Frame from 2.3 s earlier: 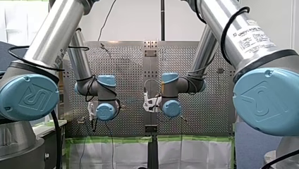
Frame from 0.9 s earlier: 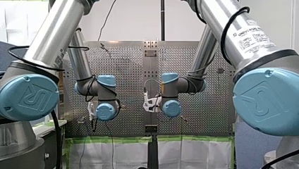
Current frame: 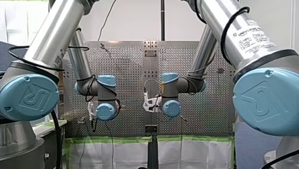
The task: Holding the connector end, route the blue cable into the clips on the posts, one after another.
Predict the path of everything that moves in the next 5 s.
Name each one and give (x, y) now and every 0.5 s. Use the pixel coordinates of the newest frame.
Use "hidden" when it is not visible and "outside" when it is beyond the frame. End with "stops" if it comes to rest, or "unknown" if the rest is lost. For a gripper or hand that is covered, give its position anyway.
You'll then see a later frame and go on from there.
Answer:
blue cable: (111, 125) (111, 125) (111, 125) (111, 125) (111, 125) (111, 125) (110, 125) (109, 125) (109, 125) (107, 120) (106, 115)
robot's left gripper: (118, 103) (118, 103) (118, 103) (118, 103) (118, 103) (118, 103) (118, 103) (115, 103) (115, 103) (114, 96) (111, 88)
robot's right gripper: (159, 100) (159, 100) (159, 100) (159, 100) (159, 100) (159, 100) (159, 100) (163, 105) (164, 109) (159, 92) (158, 77)

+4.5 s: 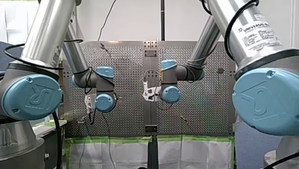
blue cable: (107, 120) (106, 115) (104, 107) (104, 101) (102, 97) (100, 94) (97, 91) (94, 89) (91, 88) (90, 87) (89, 87)
robot's left gripper: (114, 96) (111, 88) (108, 75) (106, 63) (104, 61) (102, 53) (98, 49) (95, 45) (94, 46) stops
robot's right gripper: (159, 92) (158, 77) (153, 71) (149, 66) (145, 60) (140, 57) (136, 50) (135, 46) stops

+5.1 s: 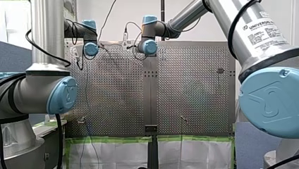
blue cable: (88, 87) (91, 87) (90, 86) (89, 86) (89, 85) (89, 85) (87, 85) (88, 85) (90, 85) (94, 86) (96, 86)
robot's left gripper: (93, 47) (93, 48) (94, 50) (93, 49) (93, 50) (94, 50) (92, 52) (92, 55) (93, 54) (96, 46) (99, 44)
robot's right gripper: (134, 46) (136, 47) (141, 47) (146, 49) (148, 49) stops

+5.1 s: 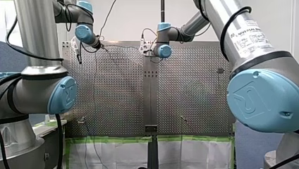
robot's left gripper: (99, 43) (100, 43) (101, 44) (100, 46) (106, 47) (109, 43) (114, 41) (117, 42) (116, 37) (118, 41) (119, 46)
robot's right gripper: (149, 50) (149, 50) (149, 50) (149, 50) (148, 51) (149, 51) (147, 51) (143, 49) stops

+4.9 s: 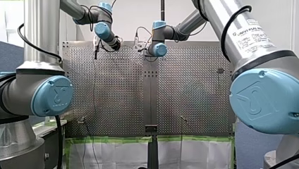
robot's right gripper: (143, 49) (142, 49) (143, 49) (143, 49) (143, 49) (143, 49) (144, 49) (143, 49) (143, 49) (143, 49) (144, 55)

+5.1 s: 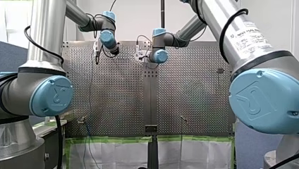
blue cable: (92, 86) (90, 86) (86, 85) (88, 85) (87, 85) (87, 86) (86, 87) (85, 87) (85, 87) (86, 87) (89, 87)
robot's left gripper: (118, 51) (121, 61) (125, 70) (129, 77) (136, 89) (140, 94) (144, 105) (146, 114) (148, 114) (151, 120) (155, 120)
robot's right gripper: (144, 57) (146, 66) (152, 77) (157, 85) (161, 91) (164, 105) (167, 109) (172, 113) (177, 118) (182, 123) (188, 124)

